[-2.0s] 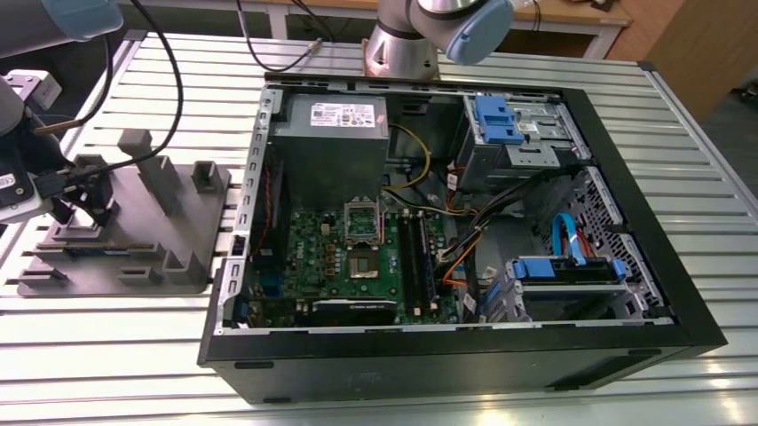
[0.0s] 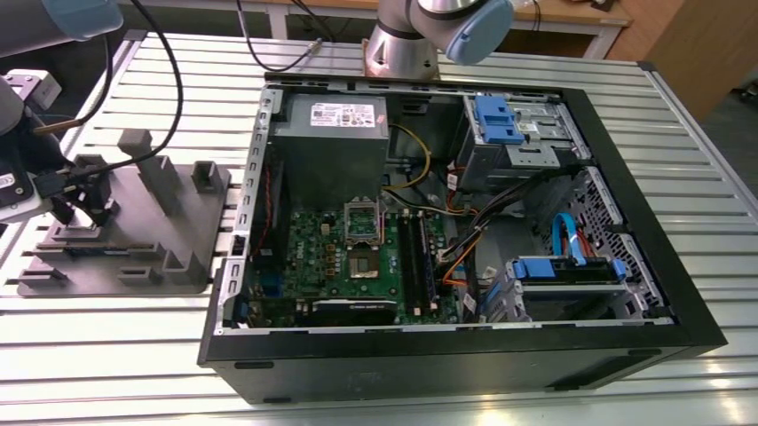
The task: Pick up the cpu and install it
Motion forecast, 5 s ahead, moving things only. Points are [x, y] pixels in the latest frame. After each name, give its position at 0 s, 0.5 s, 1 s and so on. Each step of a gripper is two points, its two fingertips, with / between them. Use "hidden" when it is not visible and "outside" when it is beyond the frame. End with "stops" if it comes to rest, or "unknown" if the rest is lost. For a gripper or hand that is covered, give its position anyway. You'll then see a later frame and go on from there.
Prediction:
silver square CPU: [80, 218] [79, 216] [77, 214] [75, 212] [71, 206] [64, 199] [56, 191] [47, 181] [36, 170] [24, 158] [13, 146]
gripper: [109, 229]/[81, 229] [109, 229]/[81, 229] [108, 229]/[80, 229] [104, 225]/[76, 224] [100, 219]/[71, 219] [94, 213]/[65, 213] [89, 207]/[58, 206] [80, 197]/[49, 197] [71, 187]/[38, 186] [61, 175]/[27, 175] [48, 161]/[13, 160]

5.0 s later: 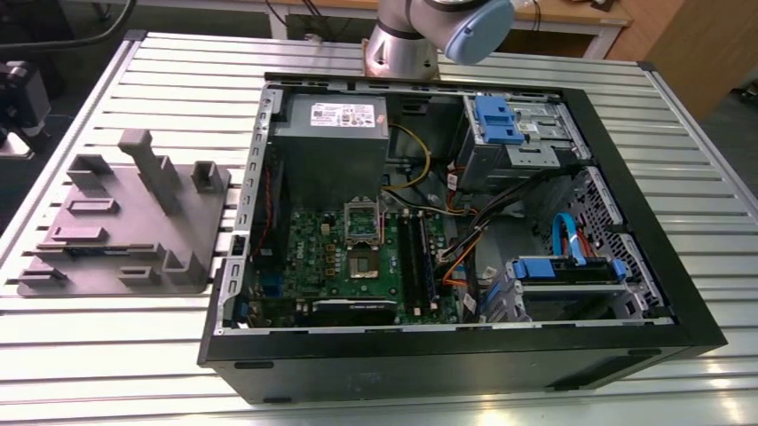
silver square CPU: [13, 146] [2, 131] [0, 127] [0, 127] [3, 127] [5, 127] [8, 128] [9, 128] [9, 128] [8, 125] [3, 120]
gripper: [48, 161]/[13, 160] [38, 148]/[1, 148] [34, 144]/outside [34, 143]/outside [35, 143]/outside [39, 143]/[2, 143] [43, 143]/[6, 143] [45, 143]/[8, 143] [45, 143]/[8, 143] [45, 143]/[8, 143] [40, 137]/[2, 137]

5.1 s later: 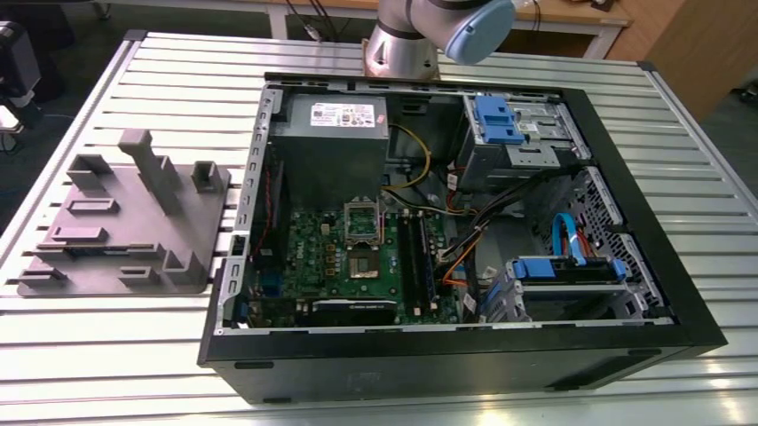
silver square CPU: [2, 118] [2, 117] [5, 117] [11, 118] [19, 118] [26, 118] [34, 118] [37, 118] [39, 118] [41, 118] [57, 118]
gripper: [39, 136]/[1, 136] [38, 135]/outside [38, 135]/outside [45, 135]/[7, 134] [54, 135]/[16, 134] [64, 135]/[27, 134] [70, 135]/[32, 134] [71, 135]/[34, 134] [72, 135]/[34, 134] [74, 135]/[37, 134] [85, 135]/[47, 134]

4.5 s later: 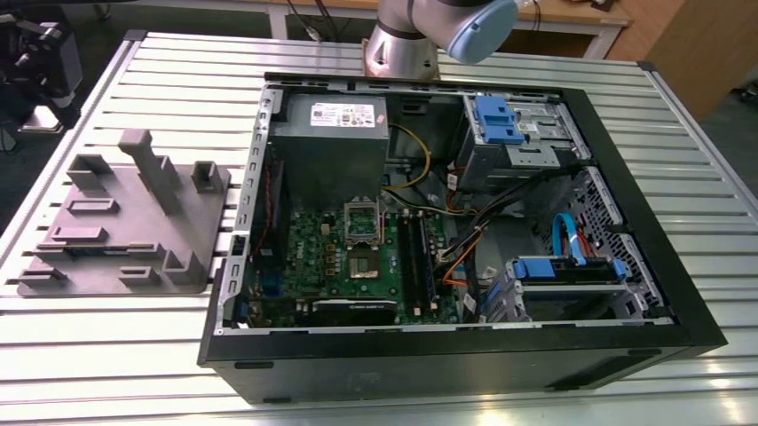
silver square CPU: [41, 118] [57, 118] [72, 118] [88, 118] [103, 118] [120, 119] [137, 120] [154, 120] [171, 121] [187, 122] [204, 123]
gripper: [74, 135]/[37, 134] [85, 135]/[47, 134] [98, 135]/[61, 134] [114, 135]/[77, 134] [130, 135]/[93, 134] [146, 135]/[109, 134] [161, 135]/[124, 134] [177, 135]/[140, 134] [193, 136]/[156, 134] [209, 136]/[172, 134] [226, 136]/[189, 134]

